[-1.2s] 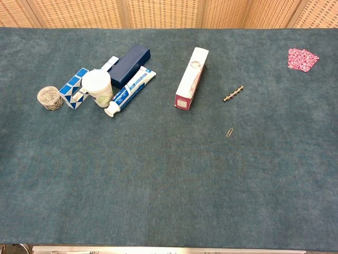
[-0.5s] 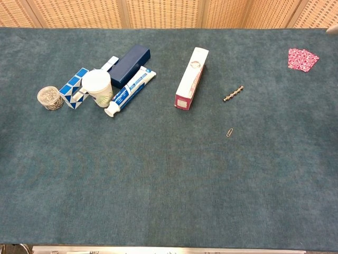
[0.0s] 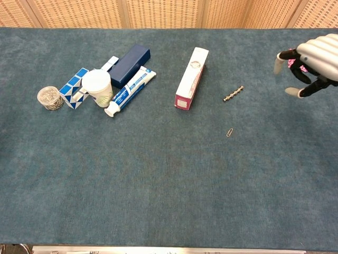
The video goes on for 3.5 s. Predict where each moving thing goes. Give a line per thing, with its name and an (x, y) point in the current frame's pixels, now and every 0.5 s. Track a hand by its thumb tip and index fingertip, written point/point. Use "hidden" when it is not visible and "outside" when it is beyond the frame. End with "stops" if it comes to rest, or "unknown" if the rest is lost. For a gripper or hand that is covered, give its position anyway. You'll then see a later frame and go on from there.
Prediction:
metal bead stick: (233, 94) (233, 94) (233, 94) (233, 94) (233, 94) (234, 93) (235, 92) (238, 99)
right robot hand: (287, 91)/(277, 72) (260, 92)/(253, 81) (242, 96)/(238, 88) (231, 99)/(227, 93) (227, 100)/(226, 96) (228, 100)/(226, 95) (230, 97)/(229, 92) (236, 101)/(236, 96)

